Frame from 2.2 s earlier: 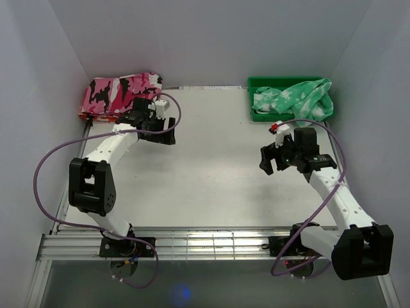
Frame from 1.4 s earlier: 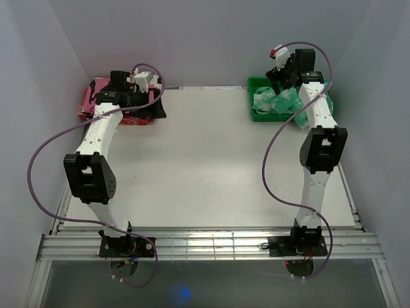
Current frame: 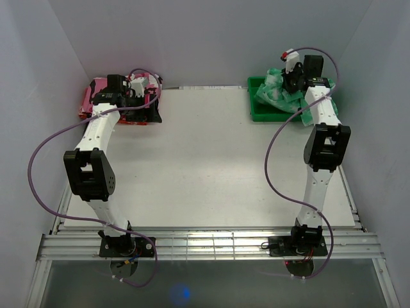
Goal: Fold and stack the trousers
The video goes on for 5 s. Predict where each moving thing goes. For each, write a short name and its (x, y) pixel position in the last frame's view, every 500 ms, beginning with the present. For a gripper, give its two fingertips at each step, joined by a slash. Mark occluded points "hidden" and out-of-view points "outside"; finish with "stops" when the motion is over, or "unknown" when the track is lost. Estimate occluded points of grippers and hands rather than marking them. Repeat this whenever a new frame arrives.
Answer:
green tie-dye trousers: (295, 97) (290, 87) (267, 100) (210, 158) (203, 171) (205, 168) (208, 167) (212, 176) stops
robot's left gripper: (145, 120)/(161, 121) (135, 116)/(152, 115) (133, 107)/(148, 109) (133, 126)/(149, 131) (144, 156)/(155, 159) (169, 175)/(171, 176) (147, 159)/(147, 159) (138, 170)/(147, 170) (174, 131)/(183, 138) (189, 146)/(194, 149) (192, 149)/(192, 149)
robot's right gripper: (283, 86)/(283, 86) (300, 53)/(301, 53) (267, 73)/(268, 72) (192, 128)/(199, 117) (222, 145)/(229, 133) (232, 150)/(235, 144) (282, 141)/(282, 141) (291, 172)/(298, 167) (275, 143)/(286, 130) (251, 164)/(256, 151) (251, 160)/(252, 158)

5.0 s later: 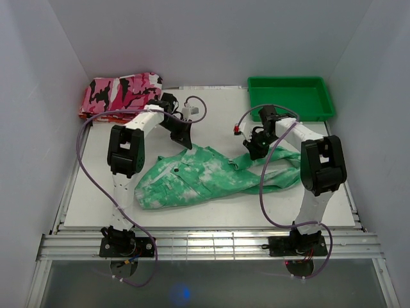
green tie-dye trousers: (212, 176) (209, 156) (207, 136) (198, 133) (189, 134) (186, 136) (188, 138) (188, 140) (188, 142) stops
robot's left gripper: (191, 148)/(191, 148) (164, 112)/(164, 112) (139, 102)/(139, 102) (137, 77)/(137, 77) (138, 82)/(138, 82) (127, 94)/(127, 94) (128, 96)/(128, 96) (128, 102)/(128, 102) (127, 102)/(127, 102) (123, 103)/(123, 103) (121, 106)/(121, 106)
robot's right gripper: (252, 159)/(252, 158) (306, 126)/(306, 126) (341, 133)/(341, 133) (368, 136)/(368, 136) (324, 118)/(324, 118) (299, 97)/(319, 90) (204, 153)/(205, 146) (189, 171)/(189, 166) (182, 167)/(183, 160) (187, 164)/(187, 164) (225, 166)/(226, 163)

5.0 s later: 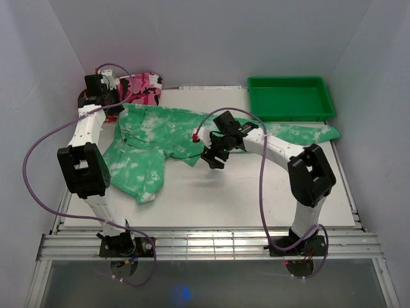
green tie-dye trousers: (188, 144) (188, 144) (188, 144) (188, 148) (198, 153) (203, 157) (205, 158) (205, 158) (205, 158) (203, 160) (198, 157)
robot's left gripper: (122, 108)/(122, 108) (122, 108)/(122, 108) (122, 108)/(122, 108) (117, 112)/(117, 112) (118, 117)/(118, 117) (114, 118)/(114, 118) (105, 134)/(120, 134) (118, 180)/(129, 178) (113, 181)/(122, 178) (102, 171)/(115, 168) (109, 173)/(113, 171)
robot's right gripper: (210, 167)/(213, 154) (191, 170)/(194, 158) (187, 166)/(190, 159) (207, 170)/(207, 170) (279, 186)/(280, 186) (315, 200)/(316, 199) (318, 175)/(330, 158) (312, 165)/(321, 153) (306, 173)/(314, 161) (308, 172)/(308, 171) (319, 132)/(319, 132)

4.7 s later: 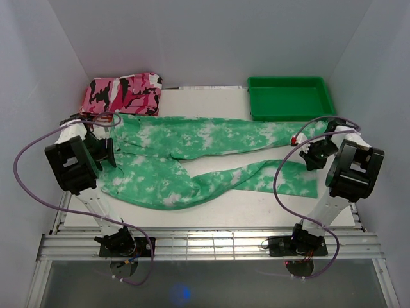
green tie-dye trousers: (202, 160) (194, 155) (198, 165) (199, 166) (200, 166) (200, 167) (187, 150) (199, 166) (199, 168) (198, 168) (195, 169)
robot's left gripper: (103, 169)/(116, 166) (109, 173)/(111, 172) (94, 170)/(104, 167) (98, 170)/(109, 169) (109, 175)/(120, 174) (110, 180)/(122, 179) (110, 180)/(110, 180) (104, 177)/(104, 177) (93, 176)/(99, 175) (98, 160)/(103, 159) (108, 182)/(108, 182)
robot's right gripper: (308, 169)/(308, 169) (328, 131)/(328, 131) (326, 192)/(332, 174) (338, 162)/(346, 142) (318, 192)/(320, 173) (323, 201)/(326, 180) (326, 166)/(326, 166) (333, 170)/(334, 167) (342, 185)/(345, 164) (299, 174)/(300, 168) (306, 196)/(307, 194)

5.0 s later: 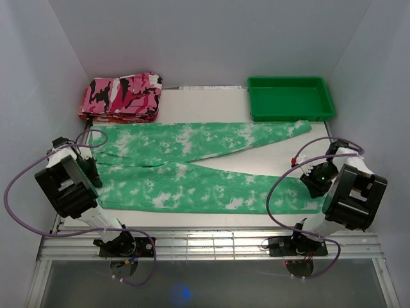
robot's left gripper: (100, 185)/(102, 184) (111, 148)/(118, 147) (117, 157)/(122, 157) (118, 161)/(121, 160) (124, 150)/(128, 150) (130, 162)/(133, 162) (130, 164)/(135, 164) (128, 163)/(134, 163) (120, 161)/(127, 160) (118, 164)/(126, 162) (114, 172)/(121, 171)
robot's right gripper: (312, 196)/(313, 193) (284, 119)/(288, 114) (267, 136)/(270, 132) (302, 145)/(304, 143) (285, 135)/(288, 131) (301, 166)/(304, 163) (302, 151)/(305, 148) (300, 193)/(301, 190) (299, 166)/(301, 164) (287, 132)/(290, 129) (290, 147)/(292, 144)

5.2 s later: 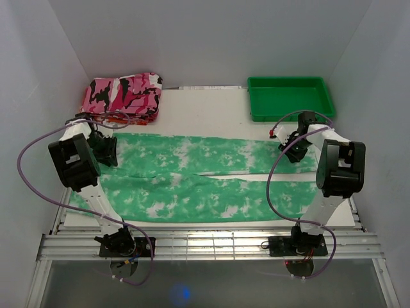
green tie-dye trousers: (196, 180) (195, 180) (195, 180) (195, 180) (195, 180) (196, 180) (197, 178) (198, 178) (195, 194) (197, 194) (203, 173)
robot's left gripper: (110, 165)/(116, 165) (109, 138)/(119, 140) (89, 113)/(100, 117) (93, 122)/(99, 127) (102, 131)/(106, 137) (105, 135)/(106, 135) (102, 125)/(103, 126) (93, 135)/(94, 135) (83, 193)/(84, 194) (97, 188)/(98, 188) (87, 145)/(87, 145)
robot's right gripper: (292, 163)/(293, 160) (293, 143)/(301, 129) (299, 154)/(302, 148) (302, 154)/(302, 154) (302, 154)/(302, 154) (302, 148)/(302, 148) (309, 138)/(309, 138) (322, 147)/(322, 147) (311, 211)/(311, 211) (315, 198)/(315, 198) (323, 155)/(323, 155)

